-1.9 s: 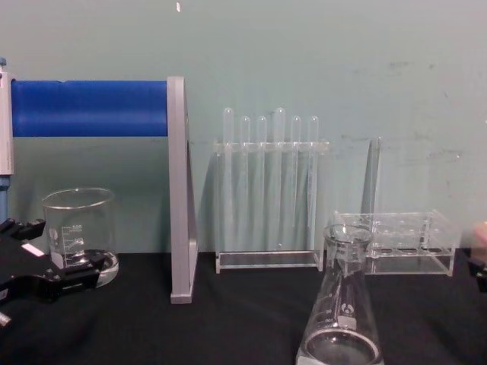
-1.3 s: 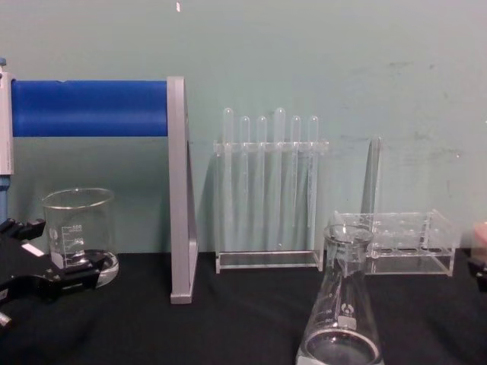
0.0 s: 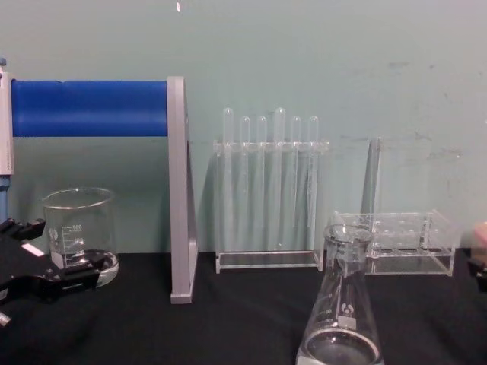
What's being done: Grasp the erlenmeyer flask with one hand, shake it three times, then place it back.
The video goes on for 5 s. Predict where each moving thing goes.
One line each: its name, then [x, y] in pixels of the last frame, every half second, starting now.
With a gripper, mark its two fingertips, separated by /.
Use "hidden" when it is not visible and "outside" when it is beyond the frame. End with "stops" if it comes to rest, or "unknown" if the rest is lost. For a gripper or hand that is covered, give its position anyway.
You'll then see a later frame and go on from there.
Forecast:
robot's right gripper: [474, 262]/outside [474, 262]/outside [474, 262]/outside [473, 270]/outside [447, 291]/outside [384, 293]/[434, 261] [338, 277]/[390, 251] [314, 265]/[366, 242] [308, 263]/[361, 241] [312, 261]/[357, 243] [323, 257]/[347, 247]

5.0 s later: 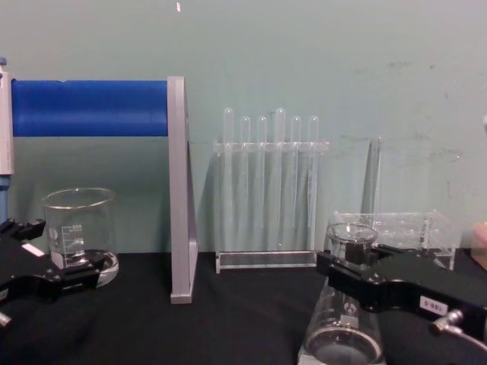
glass erlenmeyer flask: [345, 309] [353, 302] [367, 254] [370, 237] [357, 253] [302, 277] [262, 295] [324, 262] [406, 230] [437, 225] [386, 236]
robot's right gripper: [323, 257]/[347, 247] [329, 249]/[353, 239] [346, 186]/[371, 178] [353, 169]/[378, 162] [341, 184]/[367, 176] [278, 203]/[307, 193] [218, 230]/[249, 214] [294, 193]/[323, 184] [393, 167]/[420, 162] [434, 164]/[463, 160] [362, 173]/[390, 167]

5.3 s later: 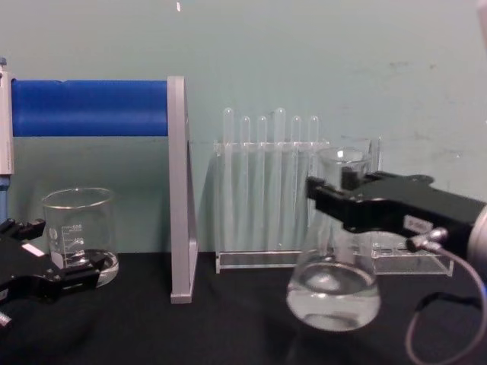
glass erlenmeyer flask: [337, 246] [324, 252] [405, 229] [450, 225] [426, 233] [357, 252] [306, 272] [313, 265] [382, 233] [441, 217] [425, 224]
robot's right gripper: [315, 182]/[343, 174] [300, 186]/[328, 177] [383, 169]/[411, 163] [442, 168]/[471, 162] [414, 170]/[442, 165] [326, 189]/[354, 180] [276, 204]/[305, 192] [272, 200]/[301, 189] [361, 168]/[388, 161] [429, 157]/[457, 151] [408, 163]/[435, 156]

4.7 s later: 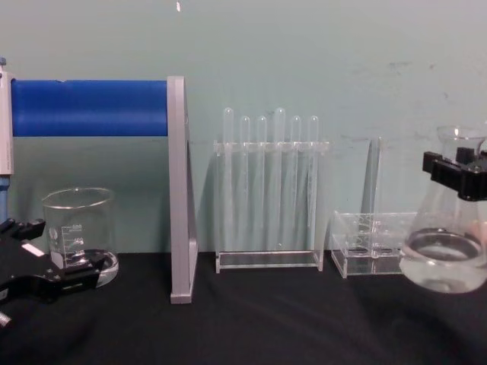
glass erlenmeyer flask: [450, 216] [408, 230] [387, 235] [378, 258] [369, 285] [363, 301] [359, 313] [357, 319] stops
robot's right gripper: [431, 157]/[459, 151] [386, 169]/[413, 162] [361, 175]/[388, 167] [356, 196]/[382, 187] [346, 225]/[372, 215] [341, 247]/[367, 236] [336, 259]/[361, 248] [334, 268]/[359, 256] [333, 268]/[359, 256] [323, 272]/[369, 251] [318, 275]/[375, 249]

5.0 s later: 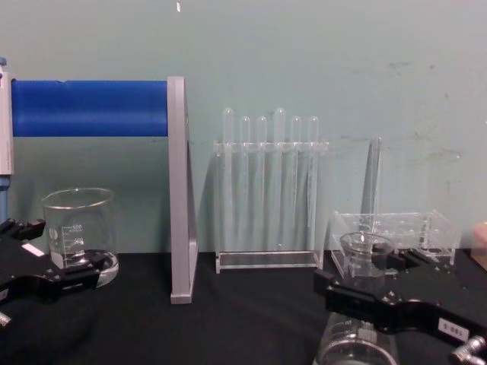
robot's right gripper: [318, 275]/[375, 249] [344, 293]/[398, 263] [386, 299]/[438, 267] [435, 255]/outside [428, 245]/outside stops

